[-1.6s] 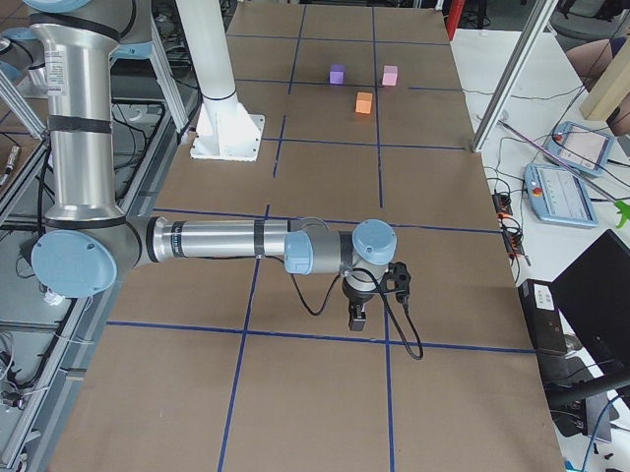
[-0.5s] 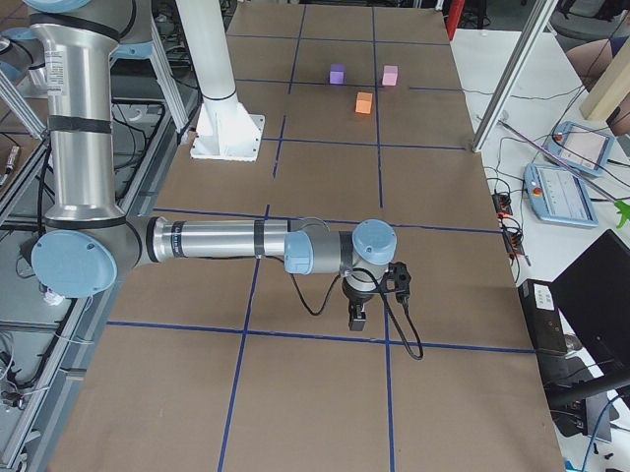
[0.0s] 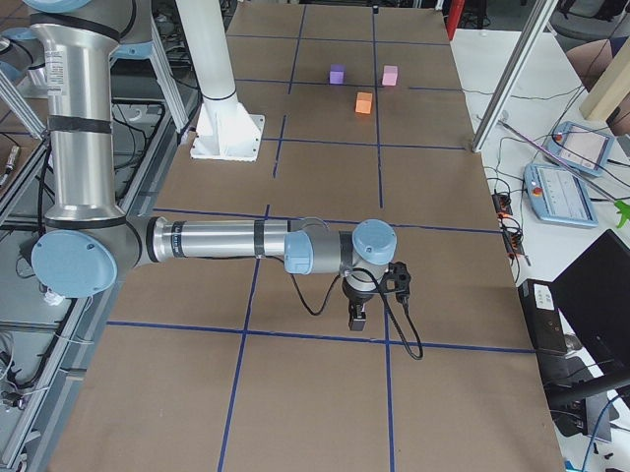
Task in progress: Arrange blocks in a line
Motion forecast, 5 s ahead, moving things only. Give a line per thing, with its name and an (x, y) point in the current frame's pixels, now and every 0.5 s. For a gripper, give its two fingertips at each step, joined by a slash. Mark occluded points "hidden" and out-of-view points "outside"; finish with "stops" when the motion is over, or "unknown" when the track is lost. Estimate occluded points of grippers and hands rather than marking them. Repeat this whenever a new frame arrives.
orange block: (364, 102) (364, 102) (364, 102) (364, 102) (364, 102) (364, 102) (364, 102) (368, 93) (370, 82) (370, 70) (370, 62)
right gripper: (375, 13)/(375, 5) (365, 55)/(365, 47) (356, 93)/(357, 84) (358, 98)/(359, 89) (360, 103)/(361, 94) (362, 107)/(364, 97) (364, 109)/(365, 100) (368, 99)/(369, 91) (371, 87)/(371, 79) (371, 74)/(371, 67) (371, 67)/(371, 59)

